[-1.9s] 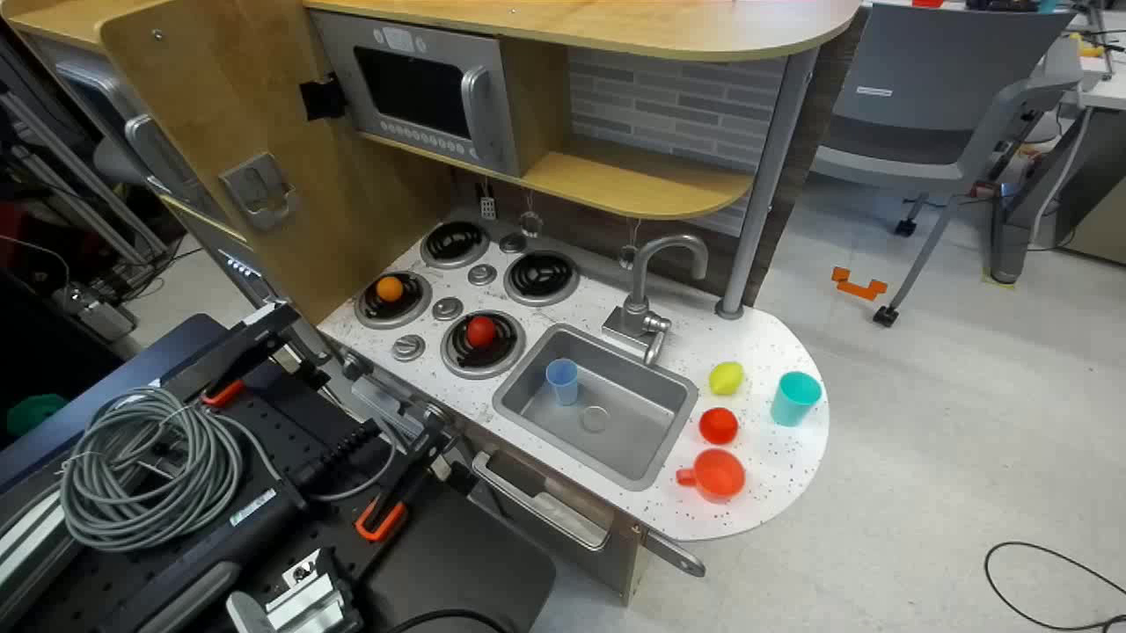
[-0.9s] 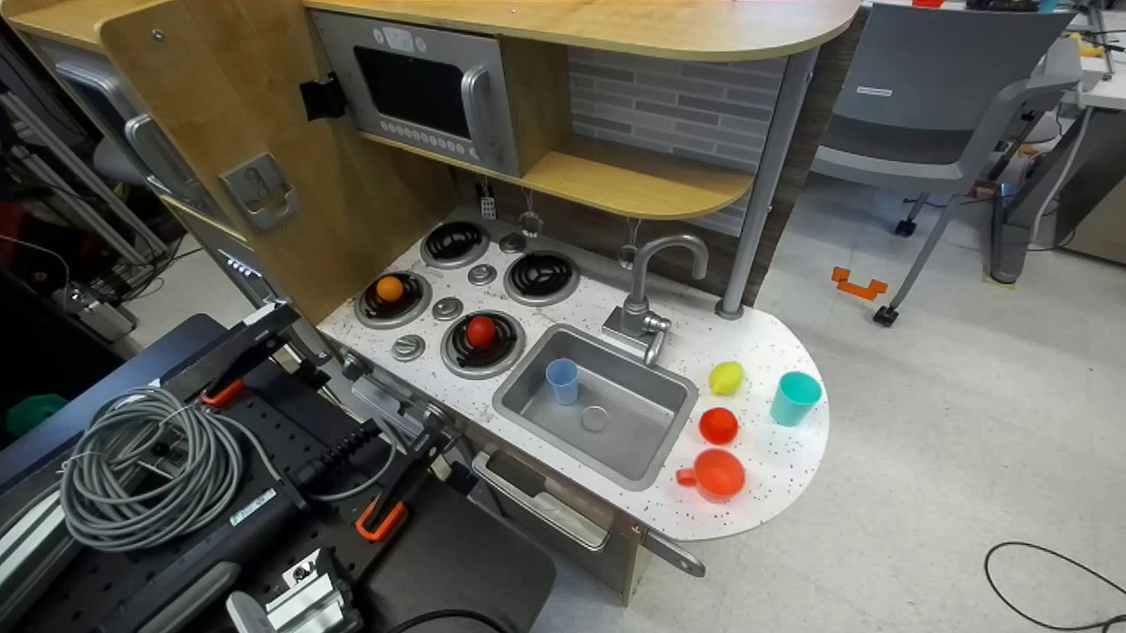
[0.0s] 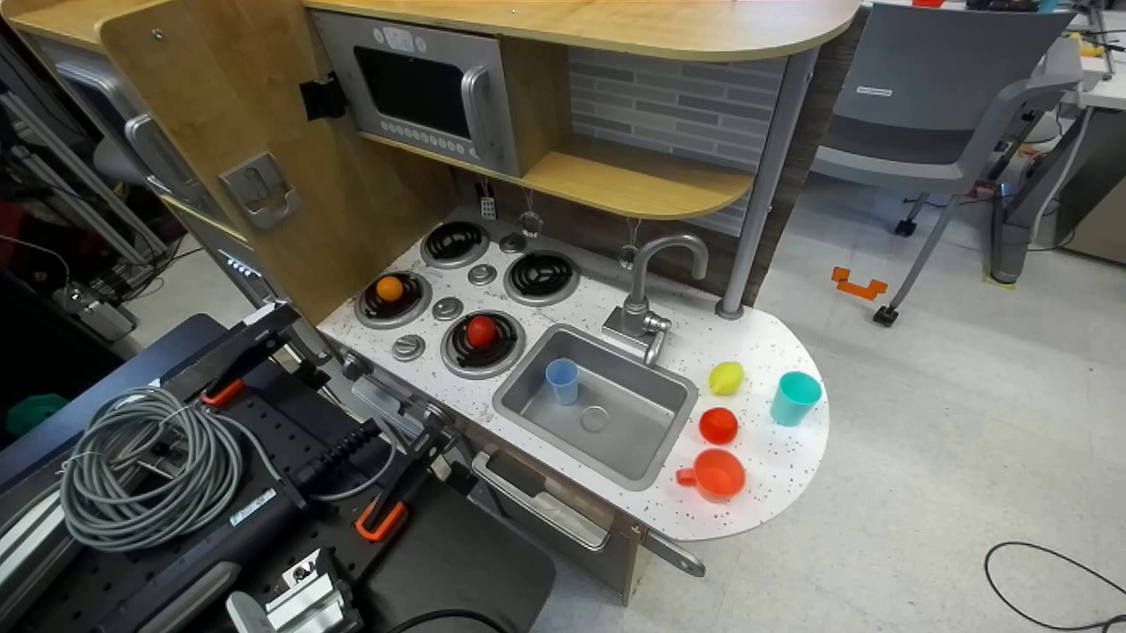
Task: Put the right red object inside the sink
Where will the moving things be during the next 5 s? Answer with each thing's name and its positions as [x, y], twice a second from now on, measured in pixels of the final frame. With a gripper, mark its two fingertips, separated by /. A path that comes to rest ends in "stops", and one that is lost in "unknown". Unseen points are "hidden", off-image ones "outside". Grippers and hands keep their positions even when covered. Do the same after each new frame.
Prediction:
gripper: outside [262, 54]/[169, 37] [532, 158]/[426, 123] [671, 220]/[562, 176] [830, 326]/[701, 269] [874, 383]/[757, 325] [818, 370]/[727, 326] [788, 398]/[708, 359] [774, 414]/[701, 378] [762, 433]/[693, 400] [756, 436]/[690, 407]

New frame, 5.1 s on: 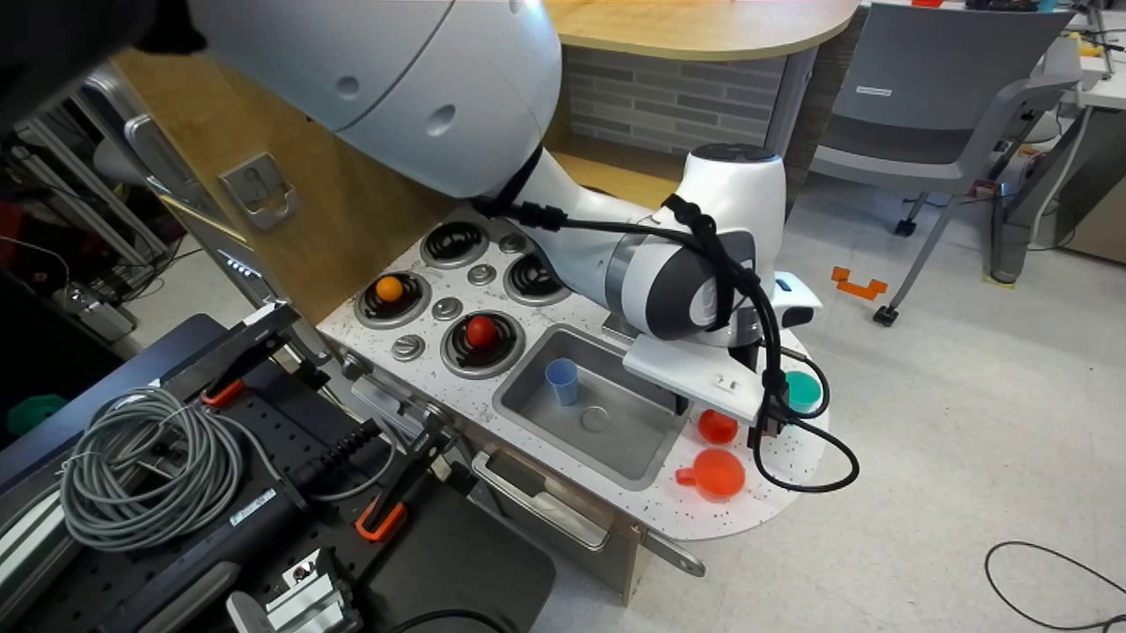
red toy tomato: [718, 426] [724, 418] [730, 411] [716, 393] [647, 383] [608, 398] [613, 411] [622, 425] stops
gripper: [752, 440]/[687, 412] [755, 441]/[697, 419] [754, 422]/[718, 411] [741, 394]/[704, 385] [673, 384]/[636, 376] [629, 396]/[595, 392] [628, 409]/[595, 405] [653, 432]/[621, 428] [643, 427]/[612, 426] [634, 422]/[604, 421] [648, 418]/[598, 417]

